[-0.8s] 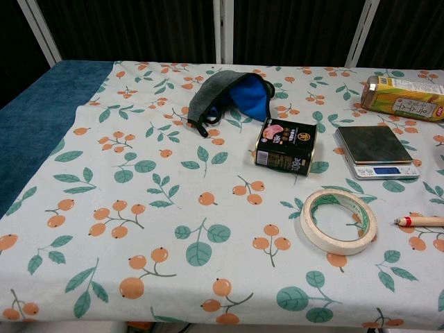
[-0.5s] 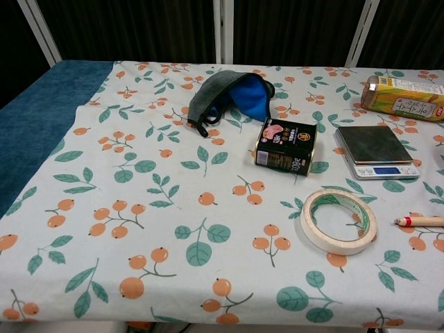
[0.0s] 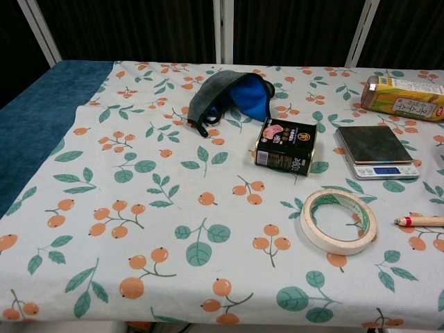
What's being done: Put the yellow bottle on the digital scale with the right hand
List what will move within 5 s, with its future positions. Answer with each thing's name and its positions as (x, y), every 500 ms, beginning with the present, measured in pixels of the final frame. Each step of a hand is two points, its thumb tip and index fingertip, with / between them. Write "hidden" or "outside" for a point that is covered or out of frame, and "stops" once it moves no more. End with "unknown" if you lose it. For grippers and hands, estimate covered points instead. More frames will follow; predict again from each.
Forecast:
yellow bottle: (409, 99) (409, 99) (409, 99) (409, 99) (405, 96) (394, 76) (390, 88) (390, 113) (389, 127) (382, 127) (380, 127)
right robot hand: outside outside outside (416, 108)/(404, 71) (405, 104)/(398, 75) (392, 85)/(386, 54) (393, 99)/(377, 66) (394, 124)/(371, 93) (393, 138)/(368, 108) (395, 141)/(358, 97) outside

